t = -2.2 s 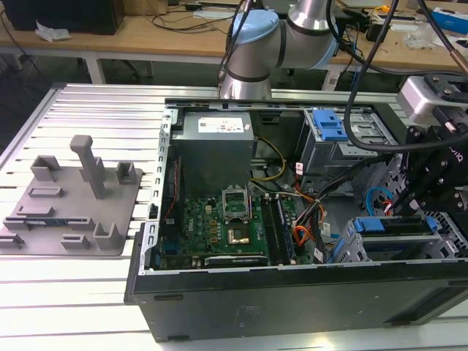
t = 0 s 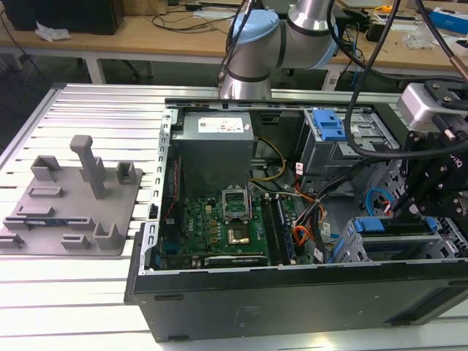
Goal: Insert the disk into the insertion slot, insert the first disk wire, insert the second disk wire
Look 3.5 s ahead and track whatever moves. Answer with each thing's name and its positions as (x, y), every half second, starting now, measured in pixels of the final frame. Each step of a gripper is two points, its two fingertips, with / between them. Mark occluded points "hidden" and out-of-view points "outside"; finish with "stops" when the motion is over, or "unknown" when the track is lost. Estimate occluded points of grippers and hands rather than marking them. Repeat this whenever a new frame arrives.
gripper: (398, 210)/(400, 214) (398, 211)/(399, 215) (397, 212)/(398, 216) (395, 214)/(397, 218) (400, 198)/(408, 215) (410, 186)/(418, 201) (414, 193)/(414, 193) (414, 193)/(414, 193)

